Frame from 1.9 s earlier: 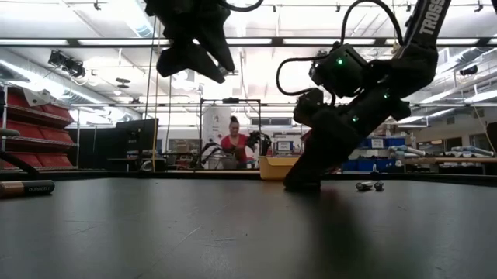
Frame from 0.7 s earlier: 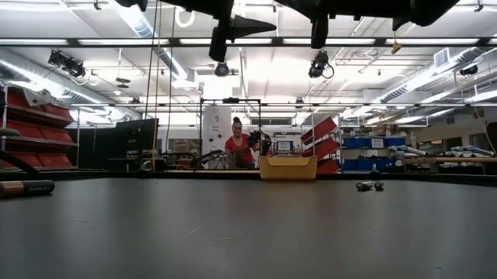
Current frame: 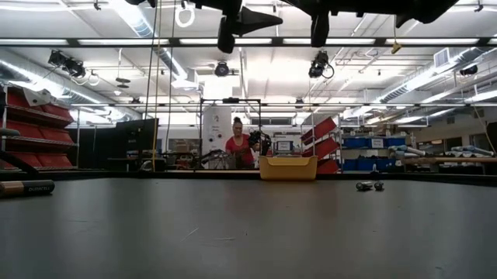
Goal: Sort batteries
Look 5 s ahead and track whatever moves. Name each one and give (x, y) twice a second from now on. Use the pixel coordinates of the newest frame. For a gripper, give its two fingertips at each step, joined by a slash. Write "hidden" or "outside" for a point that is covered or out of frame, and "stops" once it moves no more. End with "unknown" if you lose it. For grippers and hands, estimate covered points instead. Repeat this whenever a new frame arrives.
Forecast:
left gripper: (283, 21)/(283, 0) (292, 0)/(290, 0) (294, 1)/(293, 0) outside outside outside outside outside outside (86, 74)/(97, 55) (127, 57)/(135, 35)
right gripper: (276, 0)/(276, 0) (278, 0)/(278, 0) (278, 0)/(278, 0) (282, 2)/(283, 0) (286, 3)/(287, 0) (290, 32)/(290, 13) (291, 38)/(290, 20) (290, 35)/(290, 16) (298, 53)/(299, 32) (360, 115)/(377, 109) (346, 161)/(363, 163)

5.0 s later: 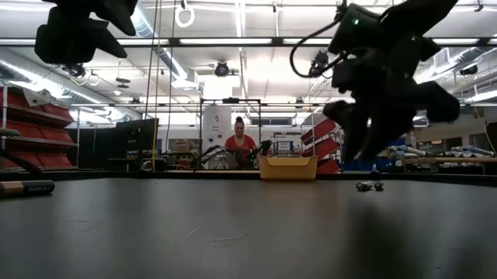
black and silver battery: (364, 186) (364, 186) (313, 184) (262, 181) (247, 182) (241, 183) (237, 184) stops
black and silver battery: (378, 186) (378, 186) (417, 187) (456, 187) (473, 188) (486, 188) (495, 188) (484, 188) (458, 184) (381, 165) (325, 116)
left gripper: (127, 57)/(135, 35) (122, 51)/(130, 28) (138, 58)/(147, 37) (154, 65)/(165, 46) (178, 80)/(190, 63) (204, 98)/(217, 81) (226, 112)/(239, 96) (224, 115)/(237, 98) (224, 116)/(236, 99) (231, 109)/(242, 91) (241, 98)/(253, 78)
right gripper: (346, 161)/(363, 163) (351, 189)/(369, 191) (320, 164)/(332, 165) (288, 138)/(295, 139) (348, 143)/(352, 144) (431, 155)/(432, 156) (495, 169)/(495, 170) (486, 187)/(495, 190) (462, 187)/(473, 189) (384, 167)/(390, 169) (324, 117)/(328, 119)

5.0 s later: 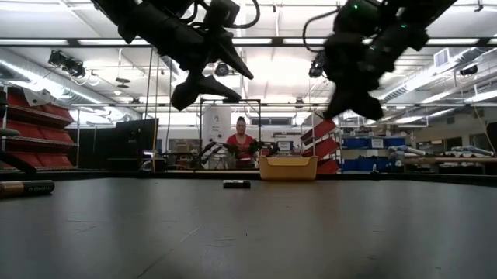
black and silver battery: (237, 184) (237, 184) (237, 184) (237, 184) (237, 184) (237, 184) (237, 184) (237, 184) (235, 184) (251, 136) (264, 121)
black and silver battery: (325, 116) (283, 130) (288, 145) hidden hidden hidden hidden hidden hidden hidden hidden
left gripper: (241, 98)/(253, 78) (252, 83)/(262, 61) (252, 84)/(262, 63) (251, 87)/(261, 66) (243, 96)/(251, 77) (226, 124)/(235, 114) (238, 149)/(251, 143) (235, 184)/(245, 184) (236, 184)/(242, 184) (255, 136)/(261, 134) (268, 122)/(273, 119)
right gripper: (324, 117)/(328, 119) (278, 129)/(282, 133) (284, 145)/(289, 146) (287, 147)/(294, 150) (280, 65)/(284, 68) (279, 27)/(283, 30) (279, 40)/(282, 44) (283, 42)/(286, 45) (287, 40)/(290, 43) (291, 18)/(294, 22) (297, 8)/(300, 12)

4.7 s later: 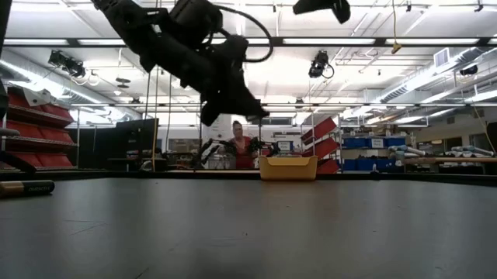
black and silver battery: (258, 116) (269, 124) (280, 132) hidden hidden hidden hidden hidden hidden hidden hidden
left gripper: (262, 117)/(268, 114) (272, 125)/(277, 122) (281, 133)/(286, 130) (278, 128)/(284, 124) (275, 124)/(282, 118) (212, 136)/(222, 128) (132, 152)/(149, 142) (53, 168)/(75, 155) (35, 186)/(60, 176) (34, 195)/(51, 190) outside
right gripper: (293, 9)/(296, 13) (300, 7)/(303, 10) (308, 4)/(311, 8) (310, 12)/(313, 16) (312, 20)/(316, 23) (305, 18)/(308, 22) (295, 14)/(297, 19) (285, 10)/(286, 15) stops

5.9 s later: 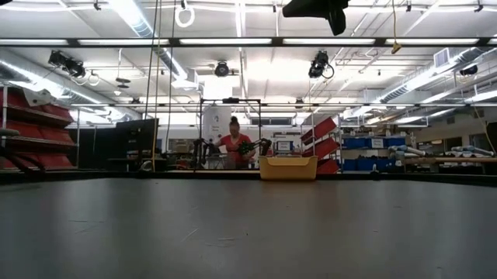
left gripper: outside outside outside (60, 47)/(67, 35) (81, 61)/(87, 53) (103, 76)/(106, 72) (111, 89)/(113, 86) (109, 101)/(112, 98) (108, 100)/(110, 98) (106, 100)/(108, 98) (114, 104)/(115, 100)
right gripper: (282, 11)/(283, 16) (281, 12)/(283, 17) (285, 13)/(287, 17) (305, 2)/(306, 7) (319, 19)/(320, 21) (333, 37)/(334, 34) (346, 62)/(347, 58) (358, 92)/(359, 88) (360, 91)/(360, 87) (361, 89)/(362, 85) (379, 49)/(381, 44)

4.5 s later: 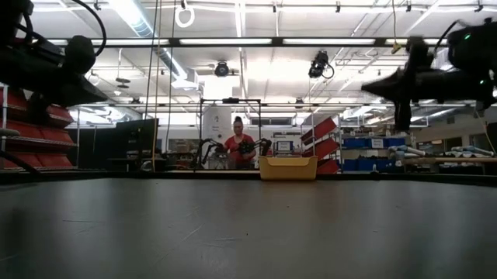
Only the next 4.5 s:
right gripper: (361, 89)/(362, 85) (379, 49)/(381, 44) (383, 65)/(386, 60) (388, 69)/(391, 63) (397, 59)/(401, 53) stops

